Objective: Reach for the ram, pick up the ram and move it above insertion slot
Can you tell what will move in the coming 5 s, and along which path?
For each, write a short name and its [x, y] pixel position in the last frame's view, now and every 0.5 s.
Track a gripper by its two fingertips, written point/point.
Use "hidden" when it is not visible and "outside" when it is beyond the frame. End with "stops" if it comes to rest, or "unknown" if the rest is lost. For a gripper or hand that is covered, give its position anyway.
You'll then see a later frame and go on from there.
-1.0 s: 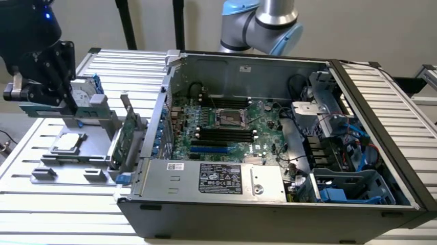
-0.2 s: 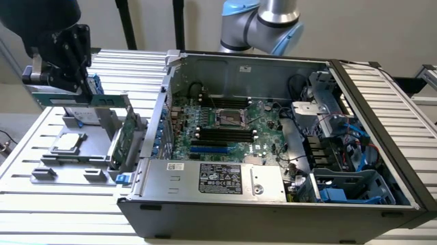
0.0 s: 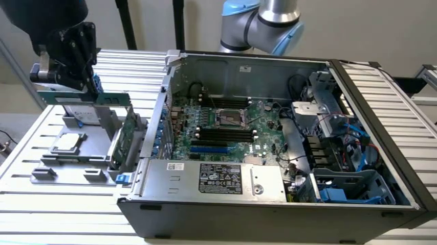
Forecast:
green RAM stick: [85, 99] [100, 96] [114, 96] [128, 95] [141, 95] [155, 95] [167, 95] [177, 92] [186, 88] [195, 85] [201, 81]
gripper: [96, 95]/[95, 96] [111, 92]/[110, 94] [125, 91]/[125, 93] [139, 91]/[139, 93] [153, 91]/[152, 93] [167, 92]/[166, 93] [177, 91]/[177, 93] [187, 88]/[187, 90] [196, 85]/[196, 87] [203, 82]/[203, 83] [209, 78]/[210, 79]

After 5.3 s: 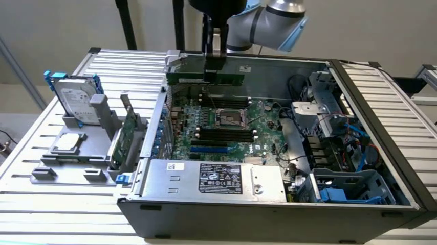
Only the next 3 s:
green RAM stick: [206, 79] [211, 80] [217, 80] [221, 81] [223, 83] [224, 84] [226, 84]
gripper: [213, 77]/[213, 78] [220, 77]/[220, 78] [225, 78]/[225, 79] [228, 79]/[228, 80] [229, 81]/[229, 82] [231, 82]/[231, 83] [232, 82]/[233, 83]

